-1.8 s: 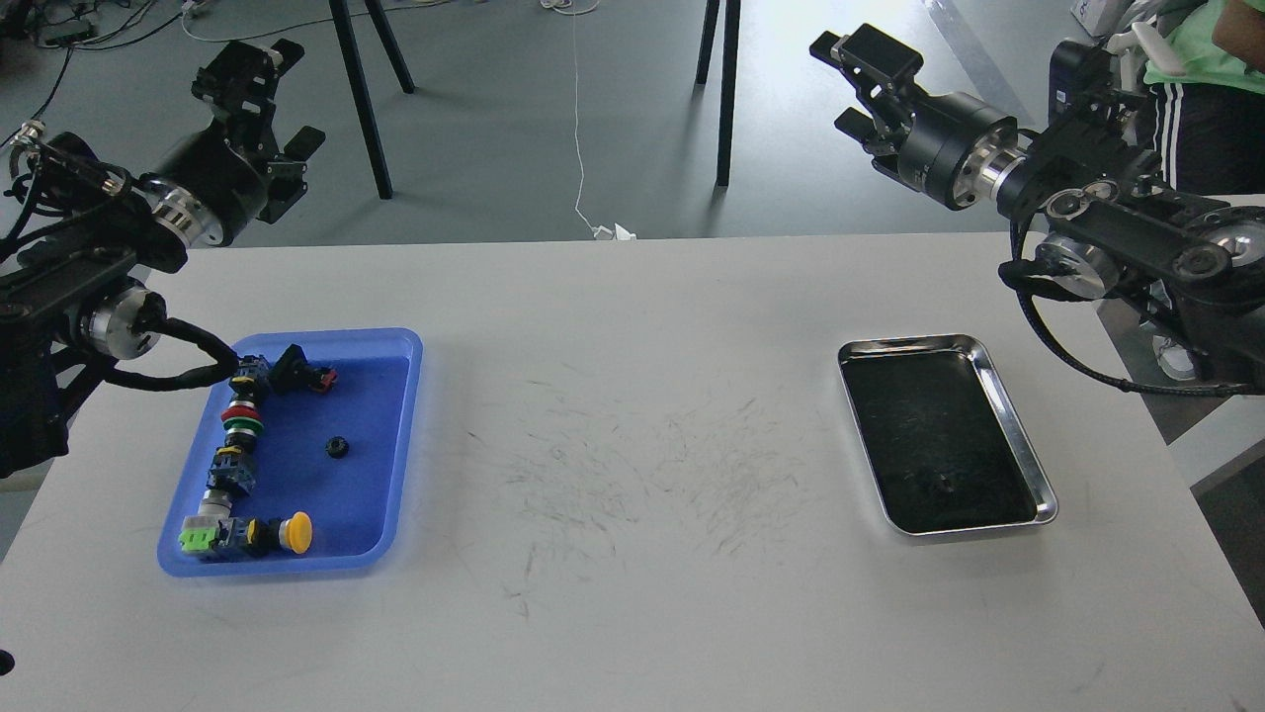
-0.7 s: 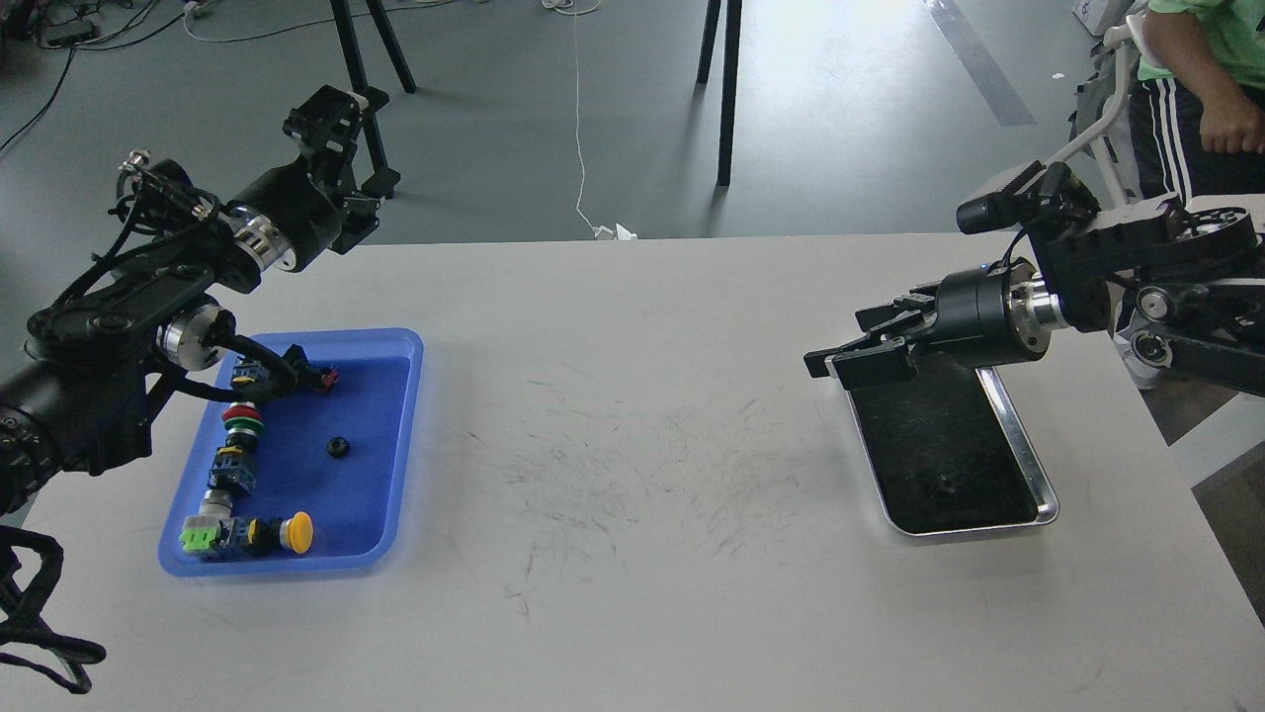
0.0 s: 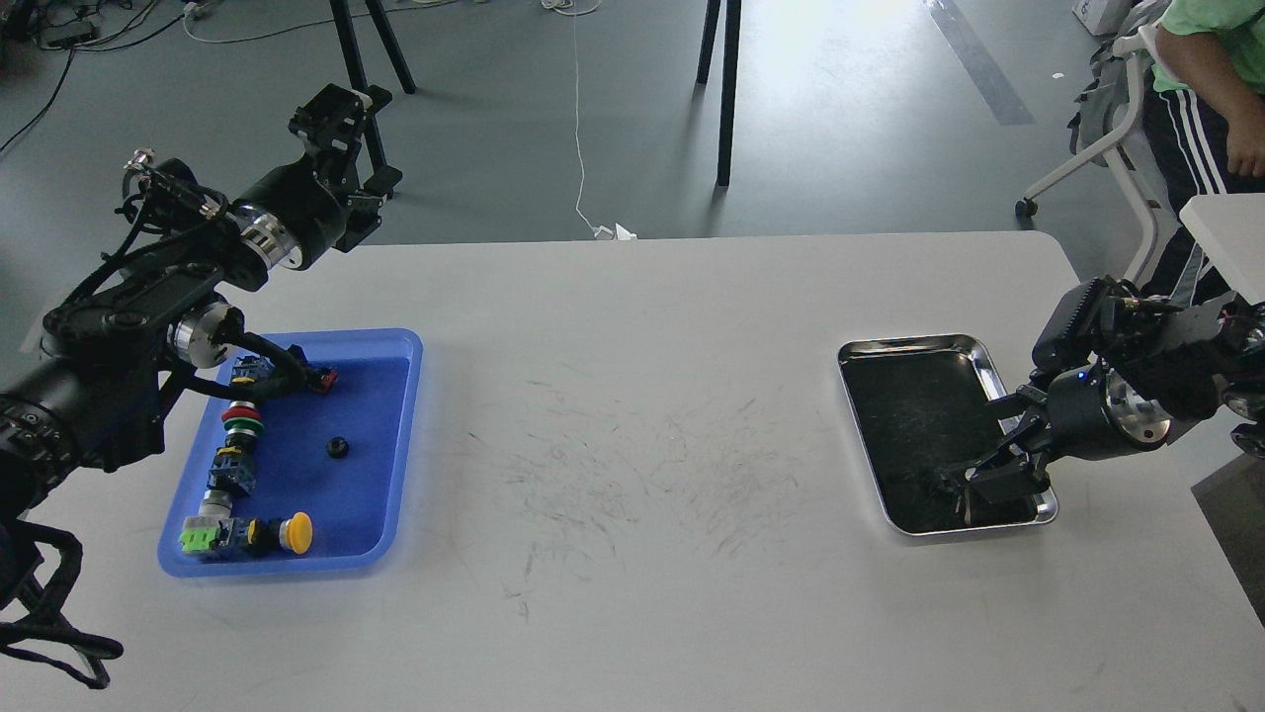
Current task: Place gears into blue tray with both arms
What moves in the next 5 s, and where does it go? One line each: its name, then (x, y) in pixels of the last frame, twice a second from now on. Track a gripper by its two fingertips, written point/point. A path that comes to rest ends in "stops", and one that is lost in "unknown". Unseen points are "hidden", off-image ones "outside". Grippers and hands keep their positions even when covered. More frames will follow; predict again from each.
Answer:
small black gear: (945, 483) (945, 483) (945, 483) (937, 498) (927, 518) (914, 508) (850, 361) (660, 320) (536, 400) (542, 455) (561, 472)
robot's left gripper: (379, 95)/(393, 168) (377, 94)/(391, 168) (373, 98)/(387, 172) (370, 100)/(384, 173) (367, 102)/(381, 175) (364, 104)/(378, 177) (337, 92)/(354, 166) (335, 87)/(356, 163) (333, 79)/(355, 155) (313, 70)/(339, 149) (300, 66)/(327, 145)
robot's right gripper: (959, 478)/(994, 418) (953, 499)/(984, 444) (941, 510)/(969, 460) (936, 506)/(956, 468) (939, 499)/(949, 480) (938, 482)/(939, 479) (848, 343)/(851, 339) (663, 315)/(666, 310) (528, 405)/(531, 400) (532, 469)/(534, 464) (561, 474)/(564, 468)

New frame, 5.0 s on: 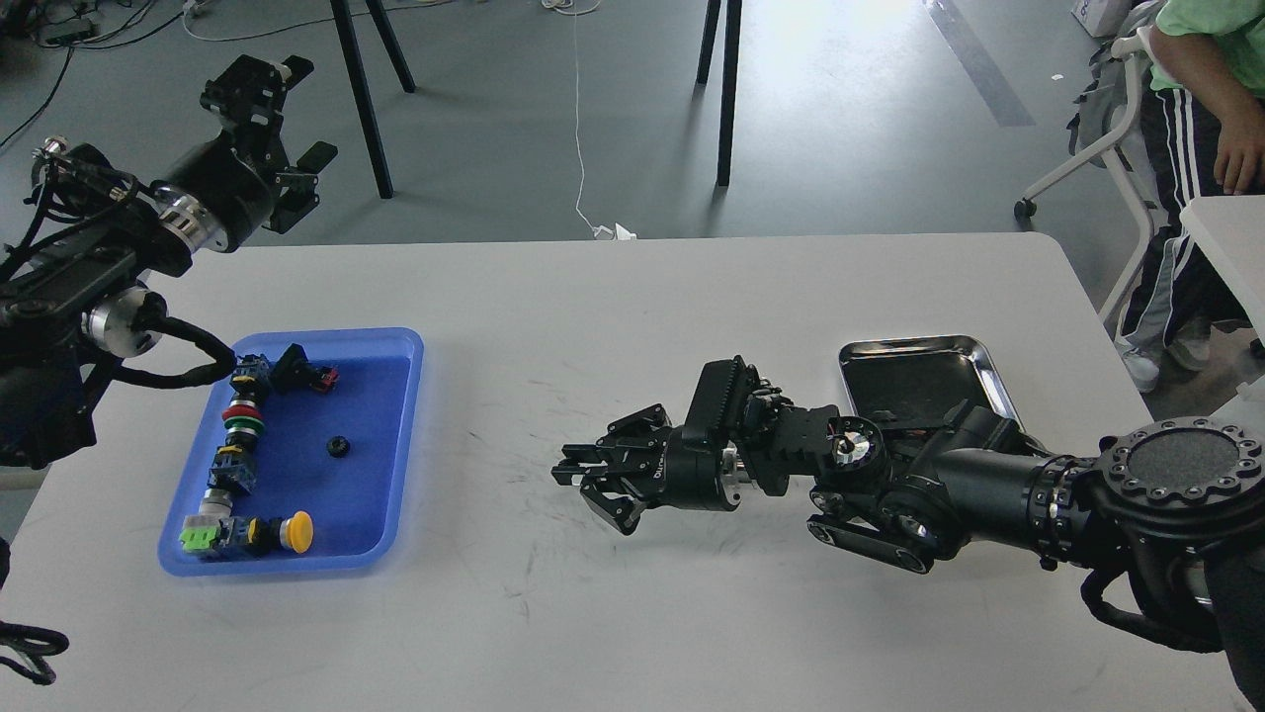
small black gear: (563, 473) (561, 476) (532, 437) stops
robot's left gripper: (300, 66)/(327, 144) (291, 65)/(318, 144) (261, 49)/(297, 129) (269, 41)/(314, 120) (281, 64)/(330, 142) (294, 95)/(336, 170) (323, 105)/(358, 180) (246, 57)/(304, 134) (258, 58)/(313, 135) (276, 56)/(330, 134) (271, 60)/(326, 138)
robot's right gripper: (562, 476)/(565, 469) (557, 493)/(576, 452) (541, 460)/(566, 414) (520, 322)/(559, 295) (520, 257)/(562, 241) (550, 160)/(600, 169) (726, 16)/(749, 72) outside/(773, 57) outside/(776, 57) outside/(781, 51) outside/(797, 53)

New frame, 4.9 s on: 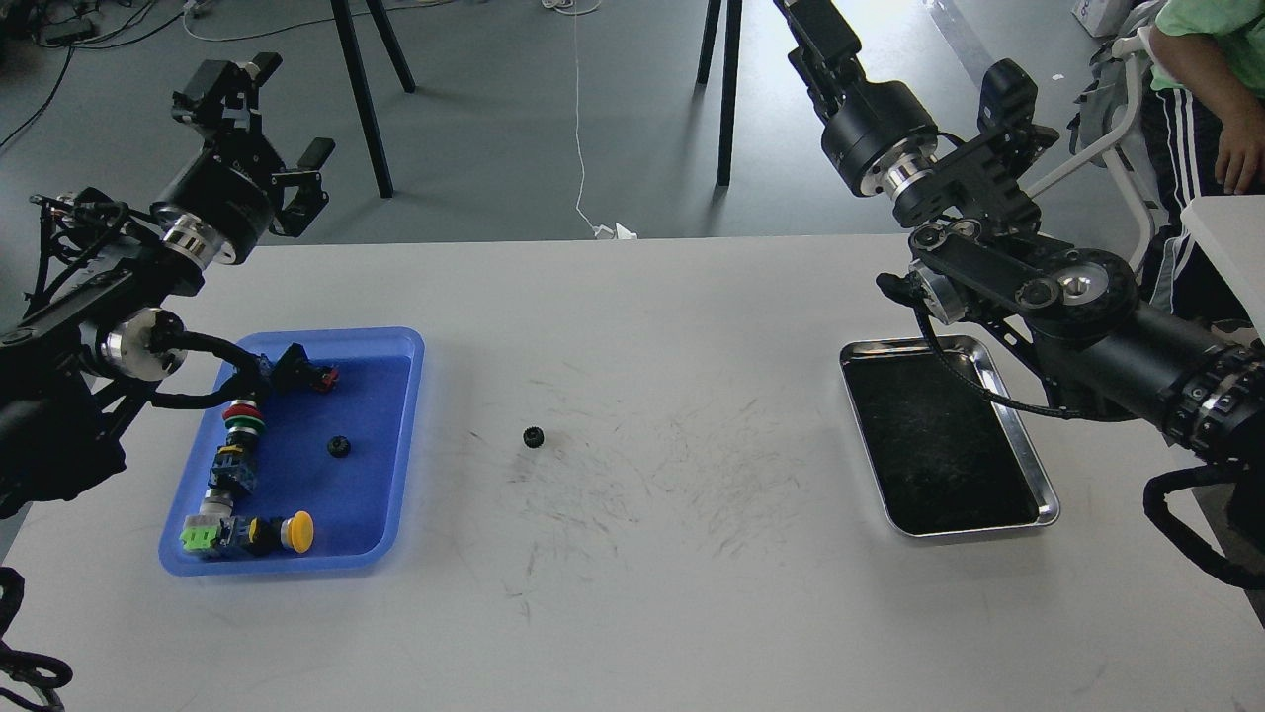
robot's left gripper: (272, 61)/(326, 139) (206, 23)/(276, 101) (270, 32)/(334, 115) (337, 128)/(359, 209) (399, 108)/(385, 181) (377, 56)/(359, 131) (524, 233)/(472, 264) (536, 333)/(475, 332) (559, 401)/(504, 376) (587, 436)/(546, 396) (567, 449)/(529, 409)
robot's right gripper: outside/(795, 49) outside/(795, 52) outside/(799, 50) outside/(799, 54) outside/(803, 52) outside/(805, 62) (860, 15)/(856, 85) (908, 42)/(899, 111) (922, 62)/(910, 130) (957, 86)/(936, 153) (951, 88)/(929, 156)

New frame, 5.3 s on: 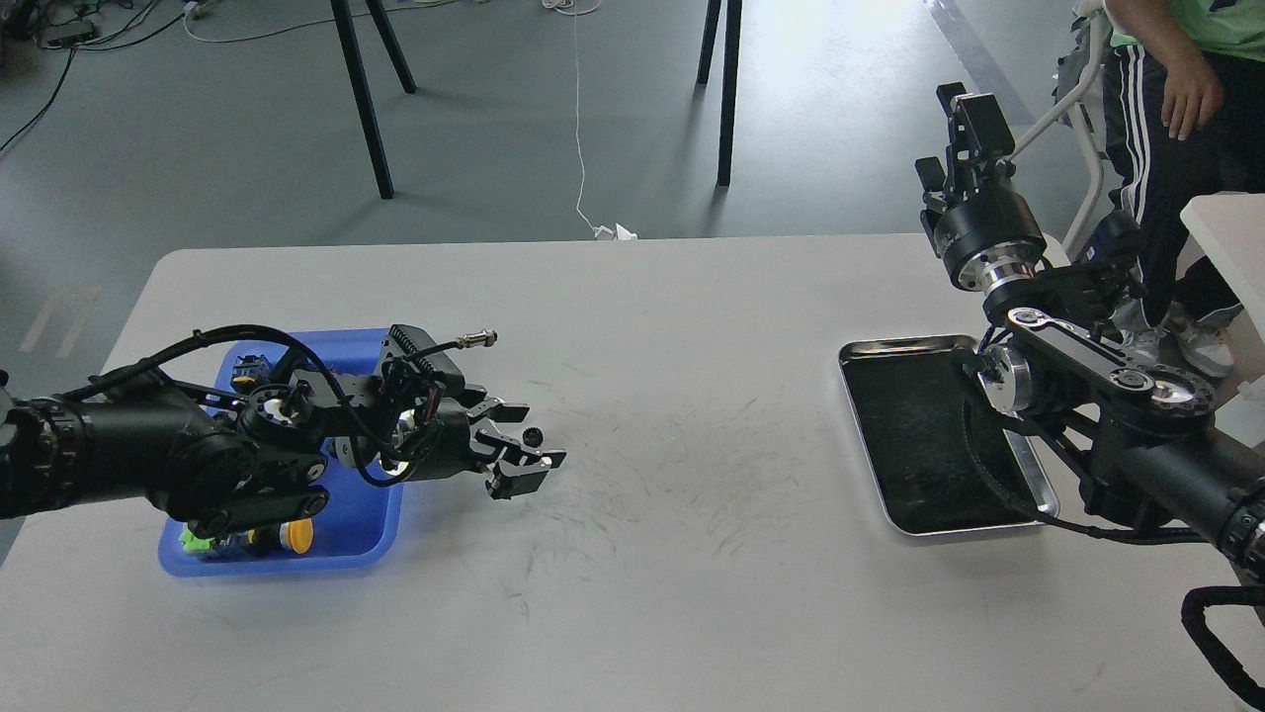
small black gear: (532, 437) (534, 439) (539, 442) (545, 446) (511, 418) (430, 384) (371, 387) (352, 404) (326, 429) (301, 455) (307, 471)
robot's left gripper: (561, 454)/(530, 418) (549, 457)/(524, 426) (548, 457)/(534, 440) (556, 457)/(547, 445) (530, 436)/(521, 426) (429, 386)/(419, 375) (370, 393)/(360, 381) (360, 402)/(349, 390) (334, 438)/(322, 423) (304, 460)/(291, 445) (317, 474)/(297, 451)
robot's right gripper: (947, 89)/(926, 156) (947, 95)/(925, 162) (943, 102)/(923, 168) (942, 107)/(922, 173) (942, 116)/(923, 182) (955, 106)/(931, 172) (953, 105)/(927, 171) (945, 110)/(920, 176) stops

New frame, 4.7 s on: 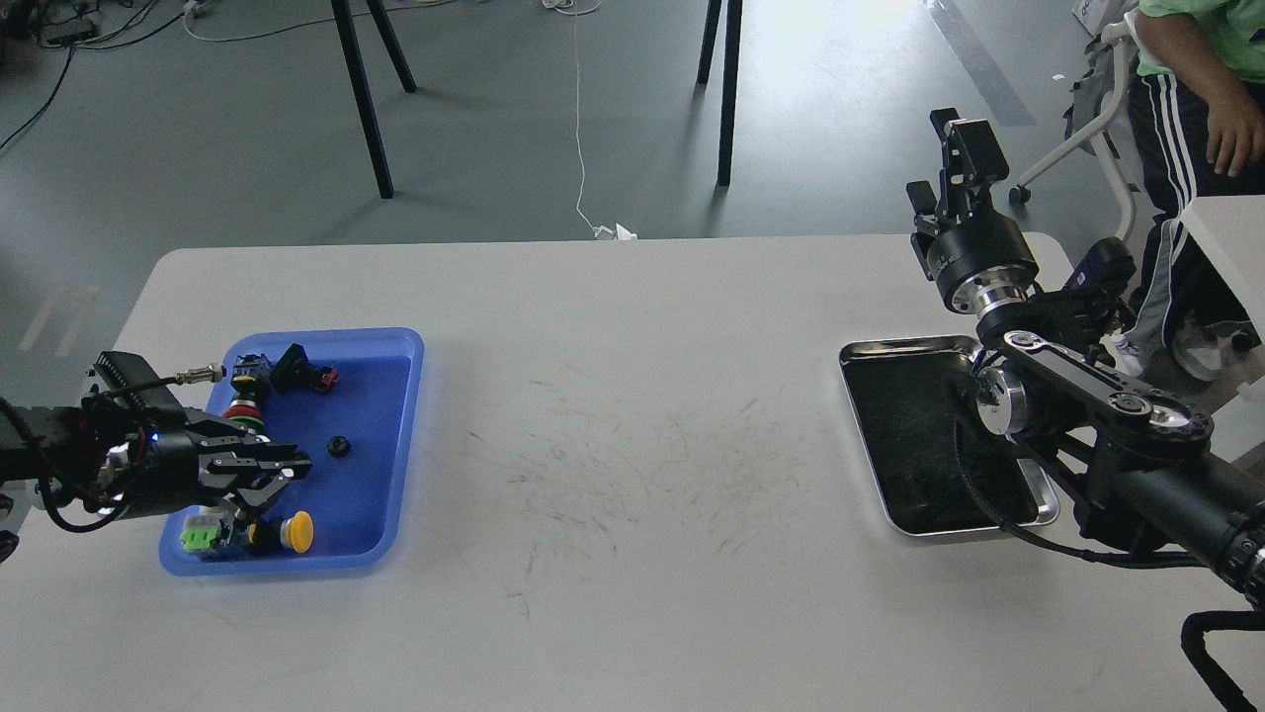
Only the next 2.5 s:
robot's left gripper: (311, 470)/(297, 453) (321, 458)/(293, 427) (280, 222)/(214, 207) (186, 30)/(167, 91) (243, 59)/(259, 137) (219, 50)/(273, 133)
robot's right gripper: (941, 114)/(917, 180) (940, 113)/(915, 179) (924, 103)/(901, 171) (924, 66)/(893, 140) (920, 82)/(863, 162) (927, 88)/(859, 163)

